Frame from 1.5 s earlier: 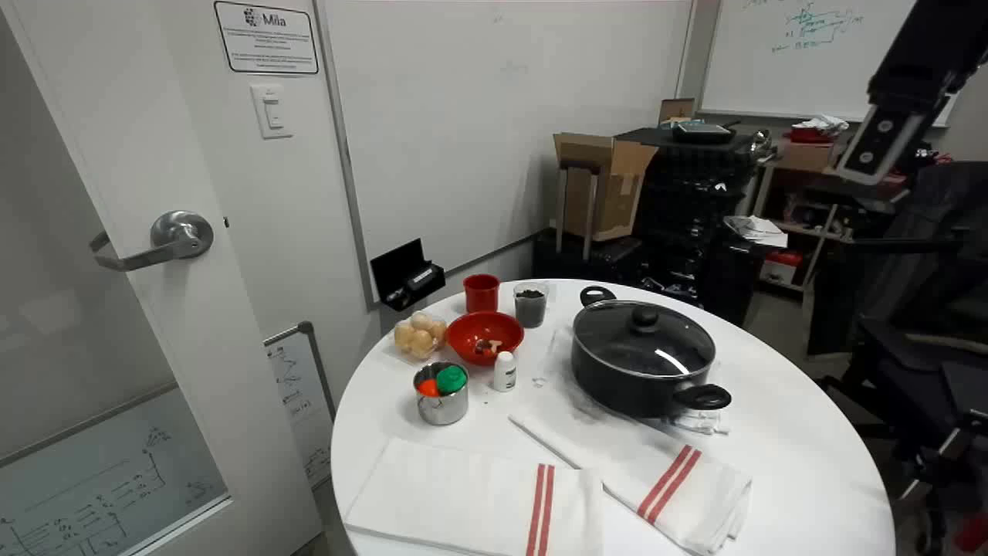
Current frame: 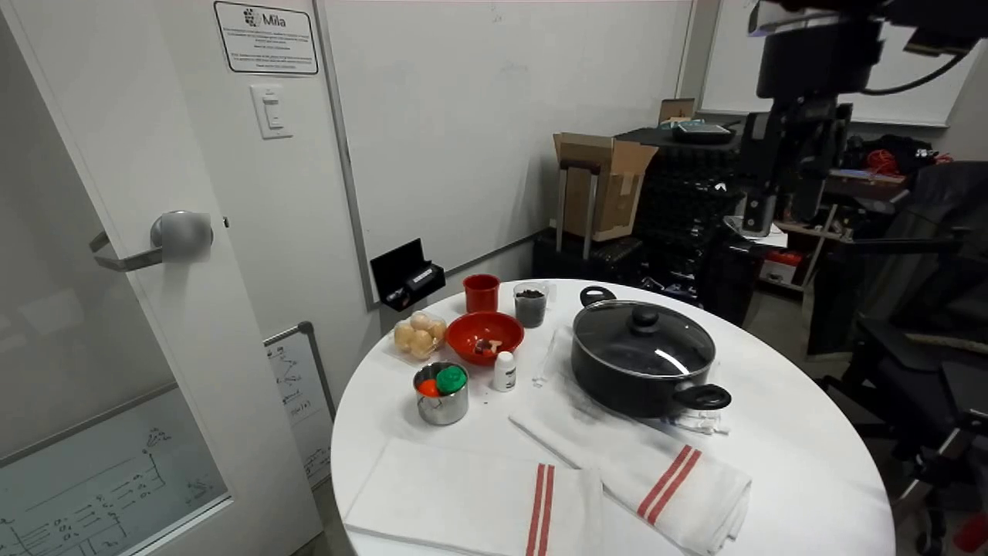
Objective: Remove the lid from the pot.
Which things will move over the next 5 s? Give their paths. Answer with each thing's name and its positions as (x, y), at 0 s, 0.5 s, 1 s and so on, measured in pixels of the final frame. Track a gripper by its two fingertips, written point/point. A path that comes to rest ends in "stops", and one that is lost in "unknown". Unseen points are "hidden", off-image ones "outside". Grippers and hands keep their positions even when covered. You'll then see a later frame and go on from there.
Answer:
gripper: (796, 216)/(751, 235) (743, 264)/(705, 277) (714, 292)/(677, 304) (704, 303)/(665, 314) (693, 310)/(652, 319) (686, 313)/(641, 321) (679, 315)/(632, 322) (670, 320)/(629, 324) (657, 319)/(632, 321) (657, 318)/(631, 320) (651, 305)/(625, 306)

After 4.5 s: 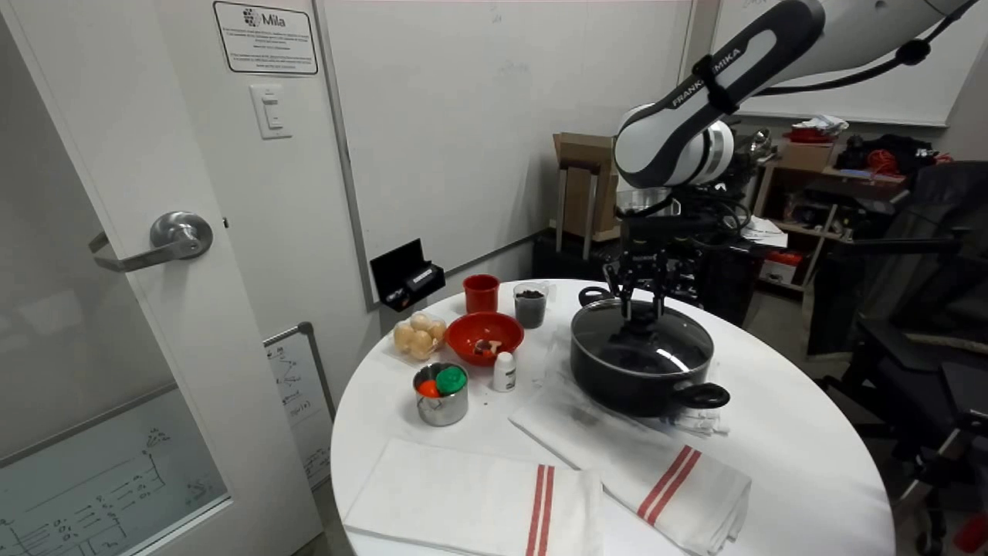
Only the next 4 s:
glass lid with black knob: (642, 334) (636, 322) (624, 317) (607, 335) (590, 374) (578, 420) (576, 445) (572, 467) (567, 477)
gripper: (657, 319)/(631, 321) (652, 306)/(626, 308) (640, 296)/(613, 299) (621, 307)/(595, 318) (601, 332)/(576, 350) (585, 377)/(566, 400) (581, 406)/(567, 429) (578, 430)/(565, 453) (574, 445)/(562, 468)

